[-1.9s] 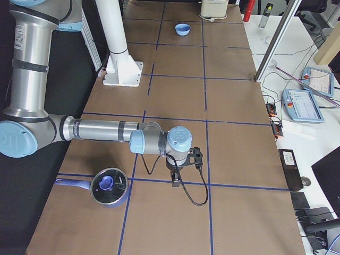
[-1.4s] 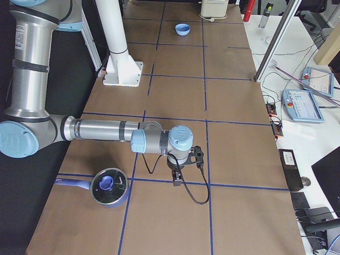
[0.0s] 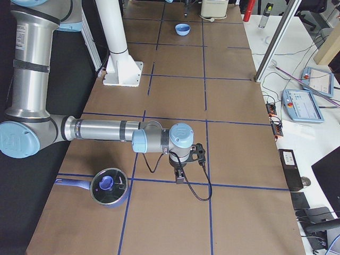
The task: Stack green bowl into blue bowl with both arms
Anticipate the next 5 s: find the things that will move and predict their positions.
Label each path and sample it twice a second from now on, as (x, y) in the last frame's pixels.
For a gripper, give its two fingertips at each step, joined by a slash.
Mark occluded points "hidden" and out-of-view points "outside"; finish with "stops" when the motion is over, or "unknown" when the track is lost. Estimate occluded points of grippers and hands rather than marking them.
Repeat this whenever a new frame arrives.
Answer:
blue bowl: (183, 30) (186, 31) (189, 33) (192, 34) (187, 52) (183, 71) (182, 71) stops
robot's left gripper: (187, 16)/(186, 19) (184, 23)/(183, 28) (183, 27)/(183, 29) (190, 32)/(190, 32) (190, 50)/(190, 50) (180, 66)/(180, 66) (178, 68)/(178, 68) (180, 61)/(181, 65) (192, 30)/(190, 36) (197, 2)/(194, 6) outside
robot's right gripper: (175, 162)/(178, 180) (175, 162)/(178, 180) (175, 162)/(178, 180) (175, 162)/(178, 180) (176, 161)/(179, 179) (176, 161)/(179, 179) (176, 161)/(179, 179) (177, 160)/(180, 177) (180, 148)/(182, 165) (183, 135)/(184, 151) (179, 139)/(179, 154)

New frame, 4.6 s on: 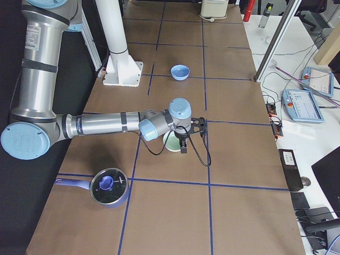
green bowl: (174, 141) (174, 141) (174, 141) (175, 139) (179, 131) (197, 95) (188, 80) (180, 68) (180, 69) stops
robot's left gripper: outside/(193, 4) outside stops
robot's right gripper: (183, 135)/(184, 151) (179, 139)/(179, 155) (177, 144)/(177, 158) (175, 150)/(175, 155) (179, 143)/(179, 144) (193, 101)/(193, 102) (186, 74)/(186, 74) (178, 75)/(178, 75) (177, 78)/(176, 78) (179, 75)/(179, 77) (194, 74)/(192, 83)

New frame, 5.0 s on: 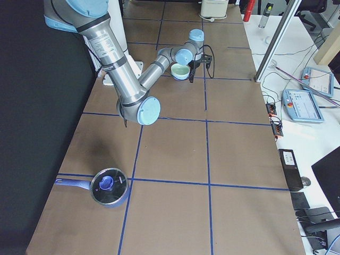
robot's right gripper: (193, 74)/(191, 83) (209, 98)/(212, 110) (197, 138)/(203, 153) (175, 165)/(177, 184) (175, 164)/(176, 182) (175, 163)/(176, 181) (177, 161)/(179, 179) stops

